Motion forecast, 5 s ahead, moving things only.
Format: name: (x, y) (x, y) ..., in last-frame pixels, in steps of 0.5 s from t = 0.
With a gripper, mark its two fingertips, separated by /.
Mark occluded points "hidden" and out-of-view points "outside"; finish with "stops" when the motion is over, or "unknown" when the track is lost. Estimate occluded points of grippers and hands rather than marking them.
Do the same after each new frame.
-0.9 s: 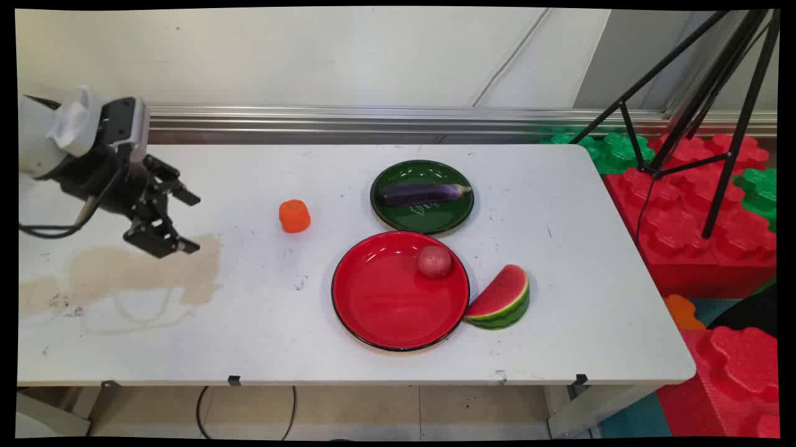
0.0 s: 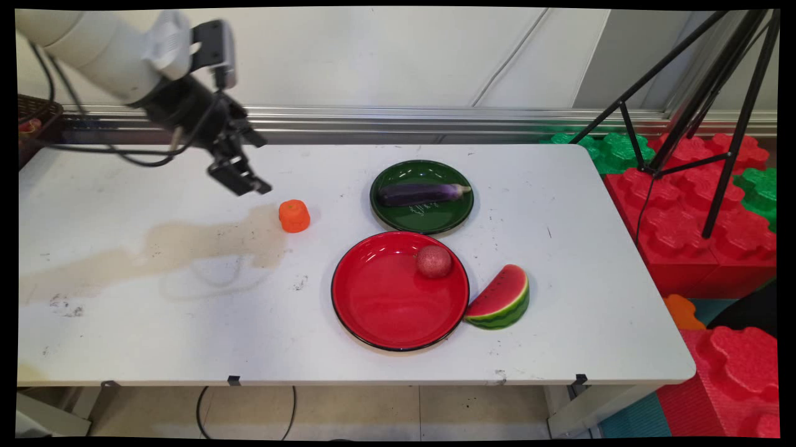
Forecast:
purple eggplant: (422, 195) (422, 195) (422, 195) (422, 195) (422, 195) (422, 195) (423, 193) (424, 192) (419, 172) (387, 159) (353, 173)
black robot gripper: (269, 189)/(264, 143) (317, 173)/(307, 128) (357, 171)/(346, 128) (393, 175)/(381, 135) (412, 194)/(403, 156) (422, 205)/(415, 172) (423, 201)/(417, 176) (423, 196)/(419, 180) (418, 176)/(414, 162) (386, 164)/(382, 149) (353, 179)/(348, 164)

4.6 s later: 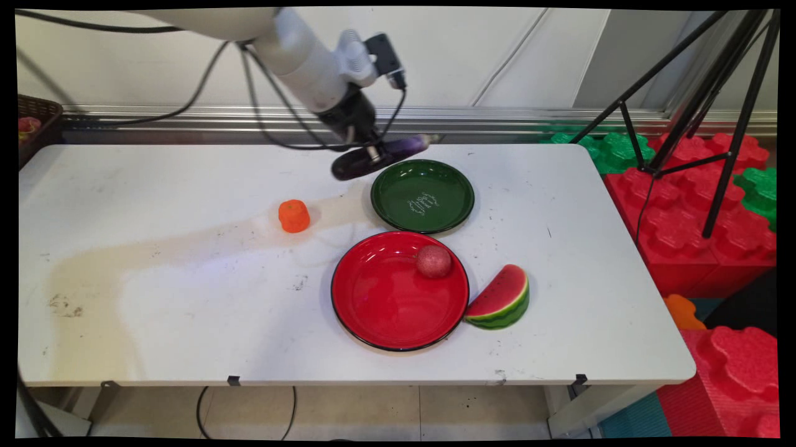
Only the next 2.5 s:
purple eggplant: (379, 156) (346, 177) (313, 198) (304, 215) (308, 233) (314, 246)
black robot gripper: (379, 161)/(374, 147) (346, 184)/(342, 168) (313, 206)/(309, 190) (305, 222)/(301, 206) (311, 241)/(308, 225) (317, 251)/(314, 236)

